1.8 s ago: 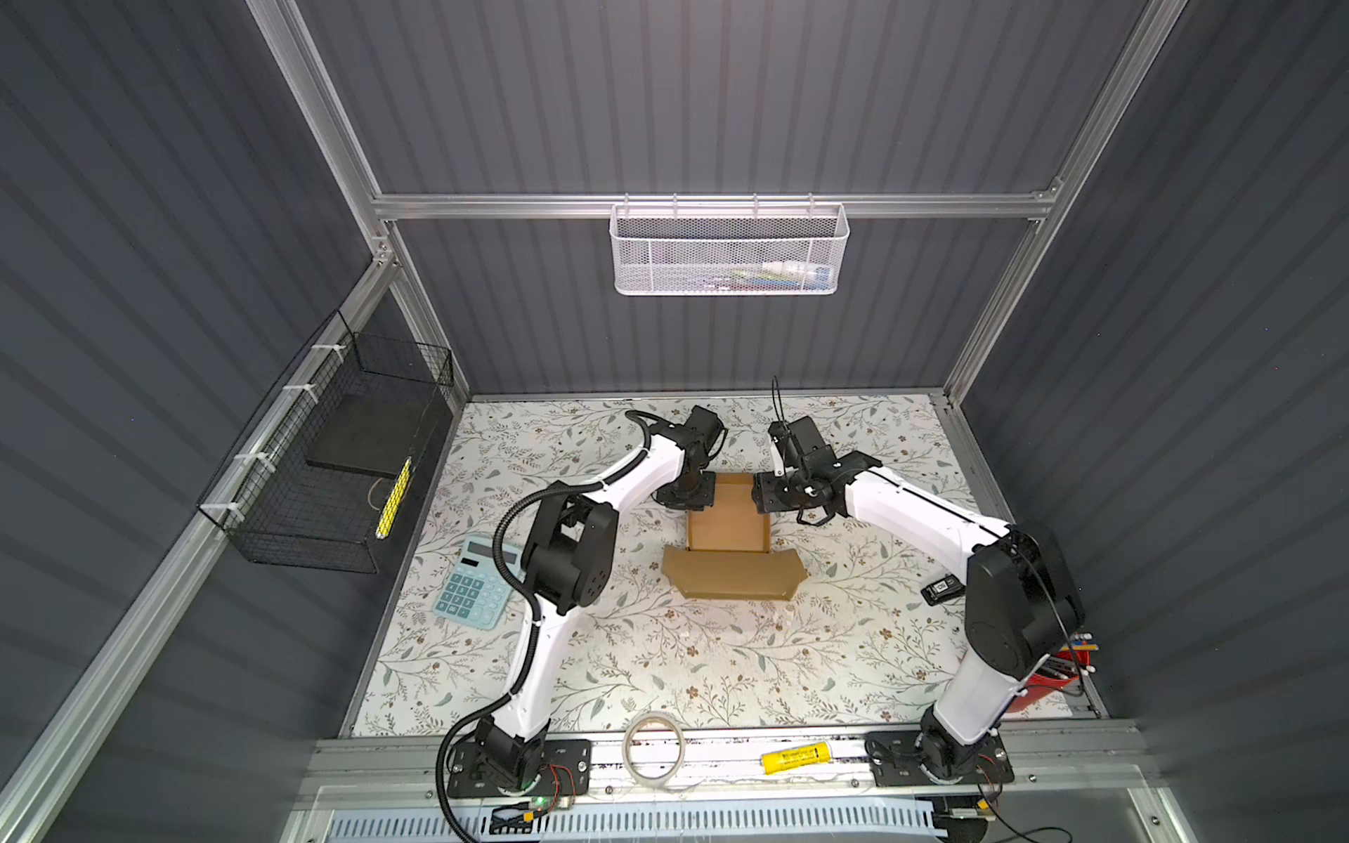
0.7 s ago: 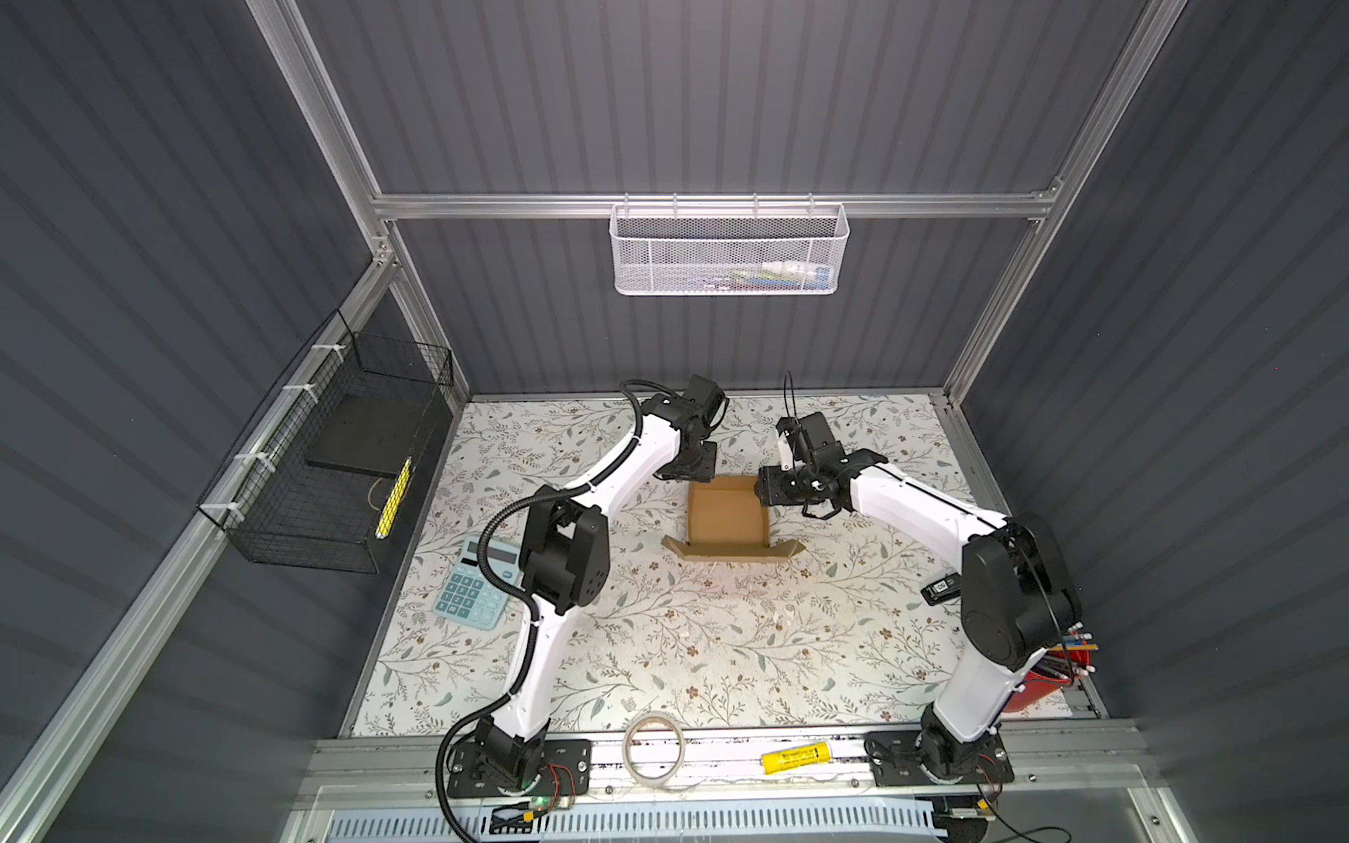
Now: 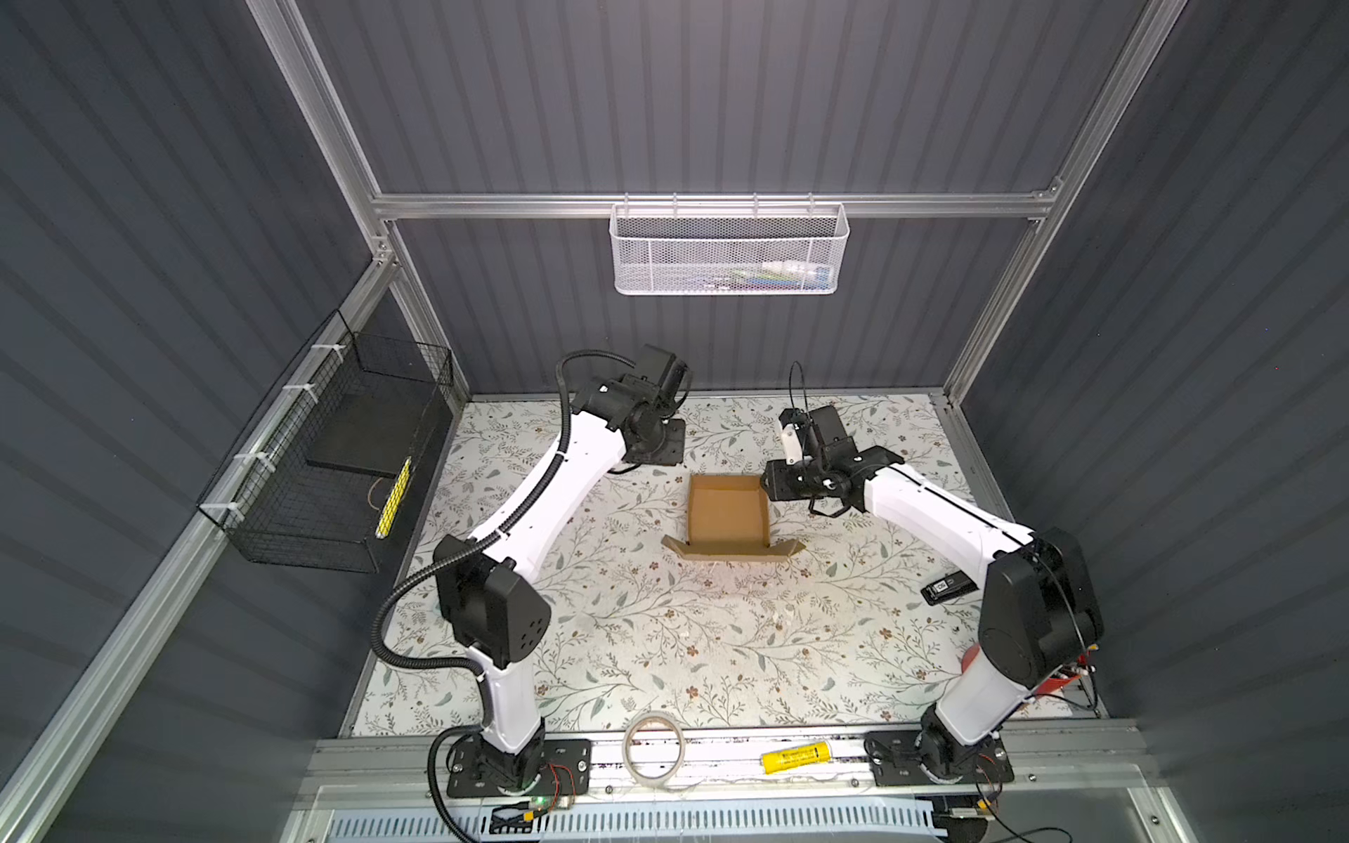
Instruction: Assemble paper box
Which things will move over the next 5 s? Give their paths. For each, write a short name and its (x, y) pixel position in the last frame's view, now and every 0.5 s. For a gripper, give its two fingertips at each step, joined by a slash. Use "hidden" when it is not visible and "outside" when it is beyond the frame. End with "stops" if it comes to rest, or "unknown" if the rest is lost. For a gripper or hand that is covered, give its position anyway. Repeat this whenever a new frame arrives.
robot's left gripper: (652, 452)/(670, 453) (607, 519)/(625, 518) (630, 591)/(646, 589) (684, 599)/(698, 598) (691, 589)/(706, 587) (686, 569)/(701, 566) (672, 545)/(686, 542) (669, 526)/(682, 523) (670, 512)/(683, 509) (671, 495)/(682, 492) (671, 495)/(682, 493)
robot's right gripper: (760, 480)/(779, 478) (771, 477)/(775, 477) (772, 482)/(773, 482) (771, 489)/(771, 489) (775, 504)/(775, 504) (776, 517)/(776, 516) (776, 518)/(776, 518) (763, 525)/(763, 524) (749, 528)/(750, 528) (738, 530)/(739, 530) (739, 529)/(739, 529)

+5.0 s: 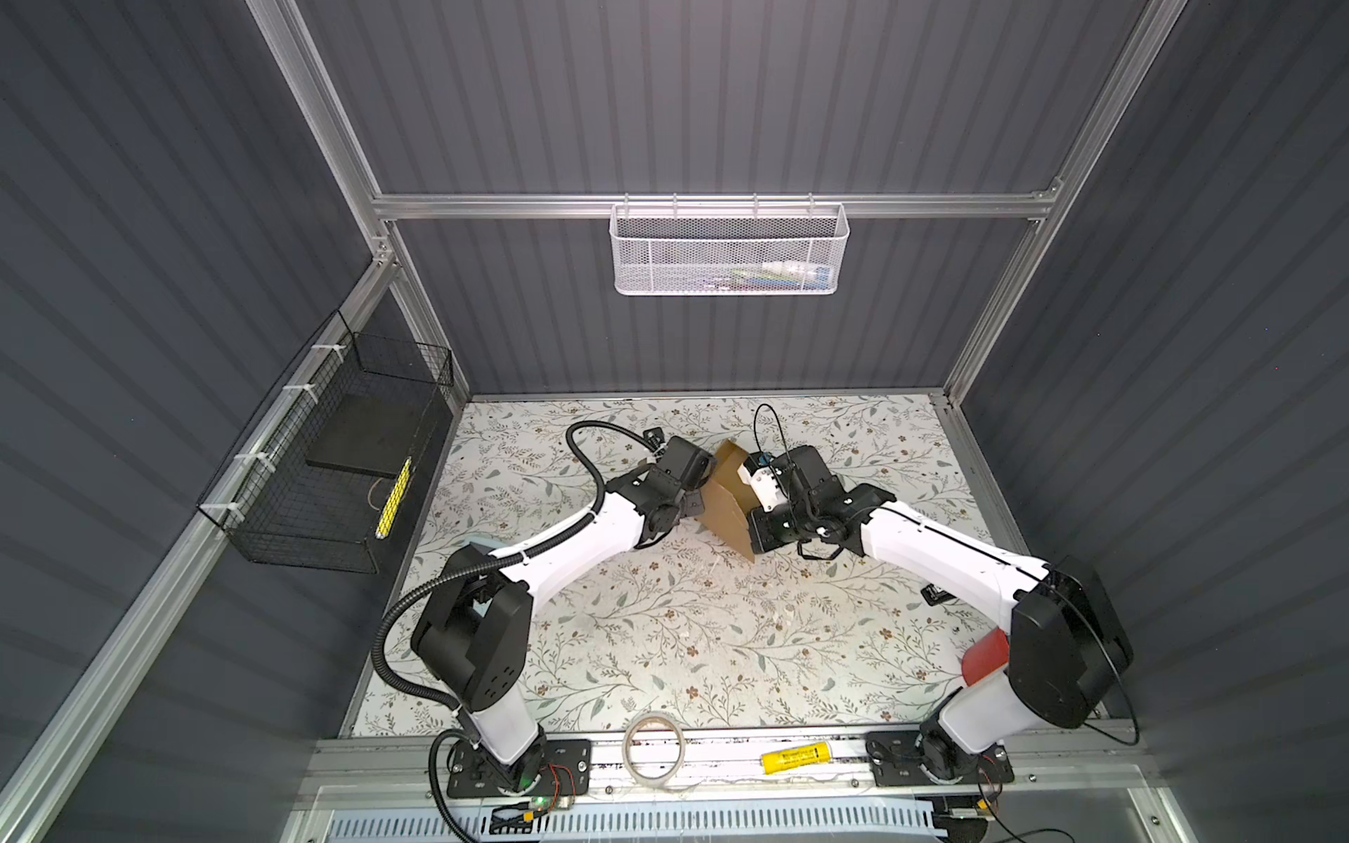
brown cardboard box: (736, 499) (731, 499) (725, 497) (723, 497) (721, 497) (719, 491) (722, 483) (727, 476) (732, 471) stops
robot's left gripper: (671, 495)/(682, 493) (671, 494)/(687, 491) (675, 503)/(693, 501) (661, 512)/(677, 511) (654, 505)/(669, 504) (647, 497)/(660, 495) (654, 489)/(667, 487) (660, 472)/(673, 470) (666, 459)/(679, 456) (669, 441)/(682, 438) (663, 444)/(682, 440)
robot's right gripper: (739, 529)/(739, 529) (738, 524)/(739, 524) (737, 497)/(738, 497) (740, 487)/(741, 487) (729, 497)/(729, 496) (725, 498)/(726, 498) (722, 498)/(722, 498) (719, 495)/(719, 495) (705, 491)/(706, 491) (696, 490)/(696, 490) (725, 484)/(725, 484)

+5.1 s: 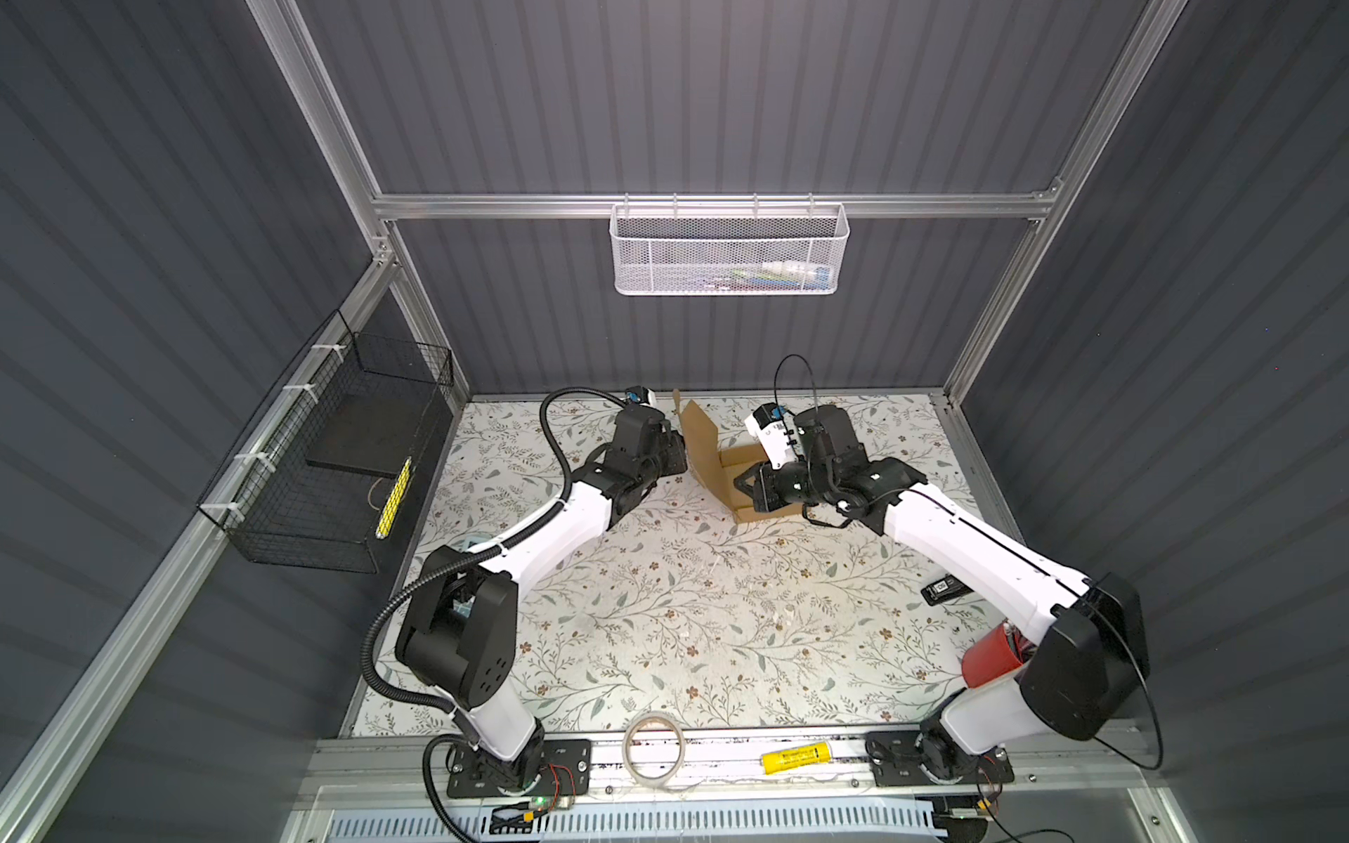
brown cardboard box: (738, 468) (736, 468) (733, 468) (729, 469) (724, 471) (719, 472) (710, 488) (709, 496) (717, 503) (726, 507) (734, 510)
robot's left gripper: (661, 443)/(681, 439) (644, 412)/(668, 406) (654, 409)/(678, 404) (671, 434)/(691, 432) (680, 438)/(687, 438) (680, 421)/(681, 421) (679, 433)/(680, 434) (694, 456)/(695, 457) (700, 450)/(701, 451) (711, 451)/(712, 452) (718, 454)/(719, 455)
robot's right gripper: (735, 482)/(735, 482) (765, 482)/(766, 482) (767, 483)/(769, 482) (776, 485)/(779, 484) (782, 489)/(784, 489) (792, 491)/(794, 490) (790, 489)/(800, 486) (780, 472)/(795, 466) (775, 457)/(790, 448) stops

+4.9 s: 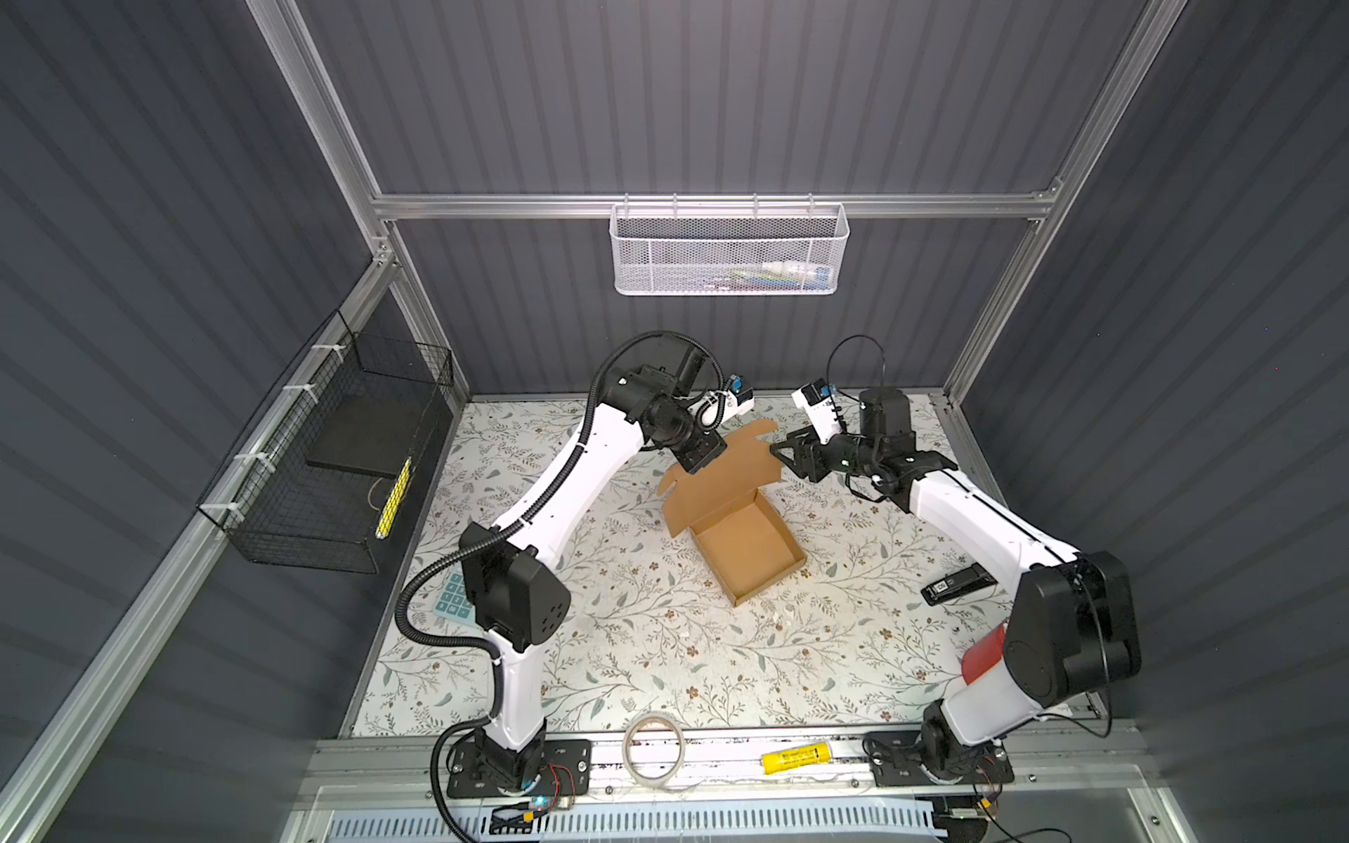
robot's left gripper: (718, 453)/(718, 454) (727, 451)/(727, 452) (728, 448)/(729, 449) (729, 445)/(729, 446) (724, 431)/(737, 446) (677, 419)/(699, 435) (640, 443)/(662, 451) (639, 455)/(660, 459) (650, 450)/(669, 453) (664, 453)/(677, 455) (673, 458)/(675, 458)
robot's right gripper: (772, 448)/(787, 436) (771, 448)/(783, 438) (770, 447)/(778, 440) (768, 446)/(771, 443) (771, 456)/(772, 456) (777, 457)/(777, 457) (776, 464)/(776, 464) (771, 467)/(772, 467) stops

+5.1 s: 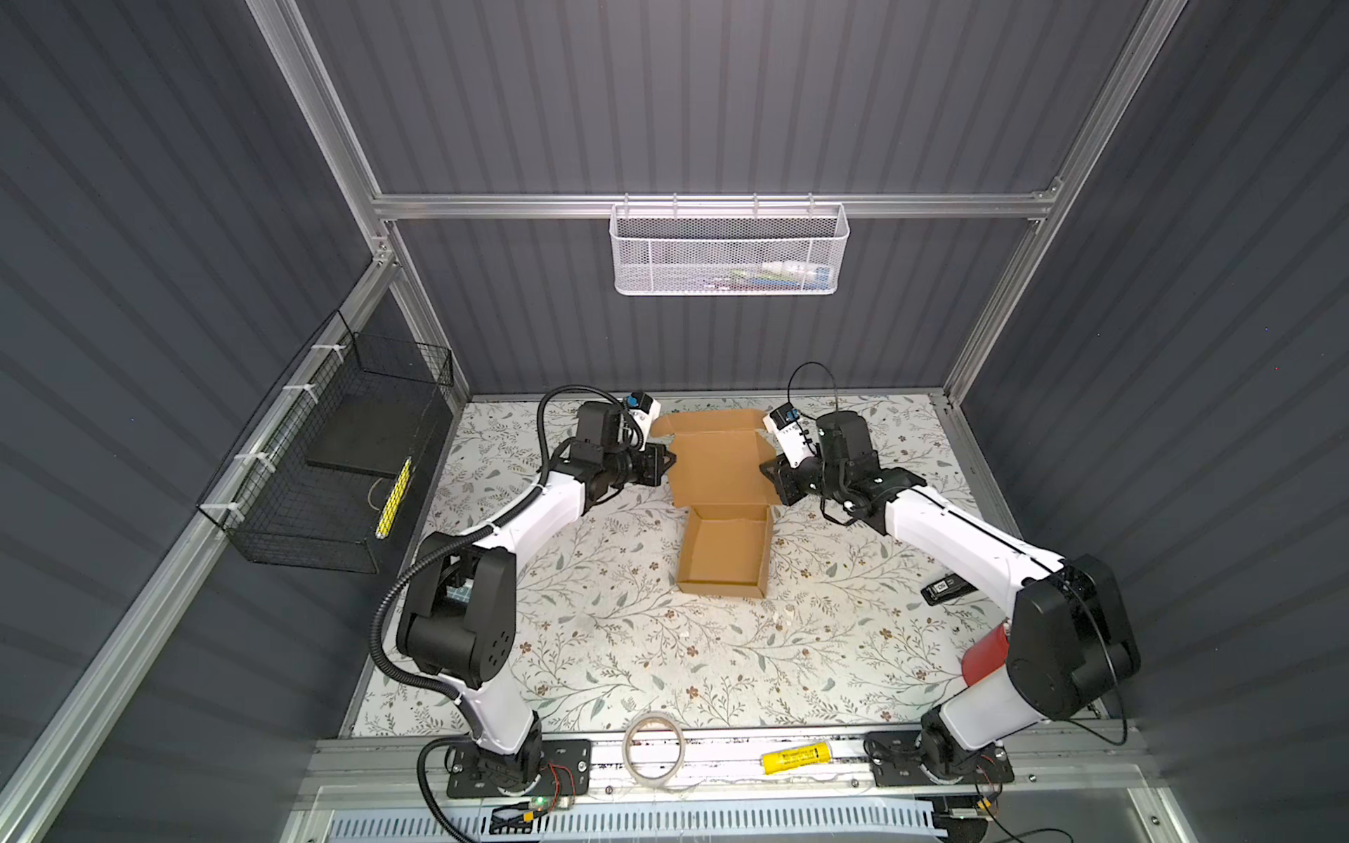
brown cardboard box: (721, 499) (721, 489) (724, 486) (728, 483) (731, 480) stops
robot's right gripper: (761, 466)/(766, 462) (759, 457)/(771, 450) (763, 437)/(778, 430) (765, 419)/(781, 411) stops

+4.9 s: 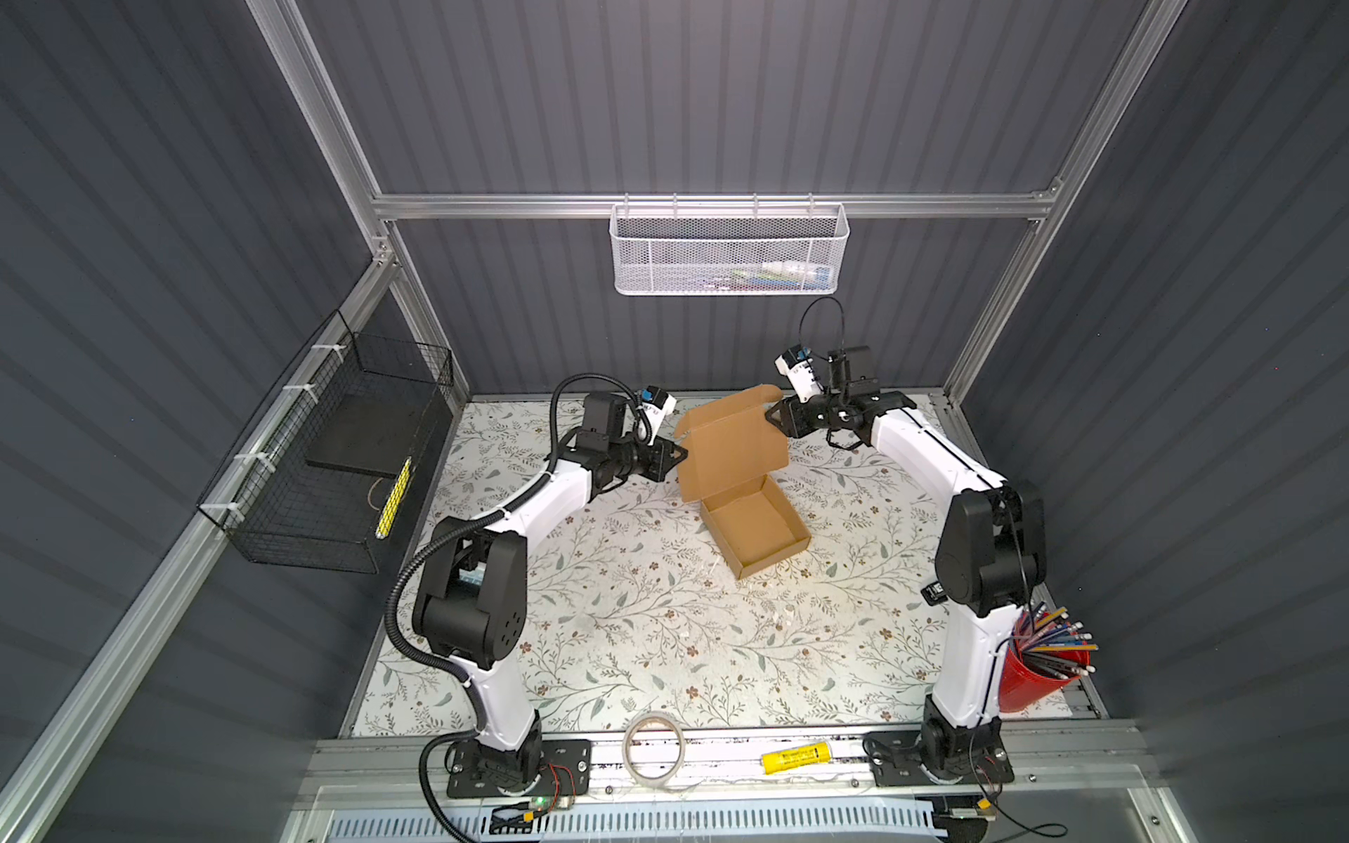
brown cardboard box: (740, 481) (740, 477) (735, 478) (723, 485) (718, 498) (716, 508) (713, 513) (712, 517) (713, 522) (714, 528) (715, 533)
black stapler: (951, 588) (951, 588) (951, 588) (951, 588) (951, 588) (951, 588) (958, 583) (971, 576) stops
robot's left gripper: (686, 453)/(686, 453) (687, 451)/(687, 451) (684, 445)/(684, 445) (673, 445)/(673, 445) (672, 459)/(673, 459) (668, 465)/(669, 465) (665, 473)/(666, 473) (666, 477)/(667, 477) (666, 481)/(667, 481) (669, 485)/(669, 485) (667, 492)/(667, 493)
robot's right gripper: (767, 414)/(782, 406) (767, 419)/(775, 415) (769, 419)/(771, 418) (767, 435)/(767, 435) (765, 449)/(766, 449) (761, 457)/(762, 457) (756, 464)/(757, 463) (754, 470)/(755, 469) (754, 476)/(755, 476) stops

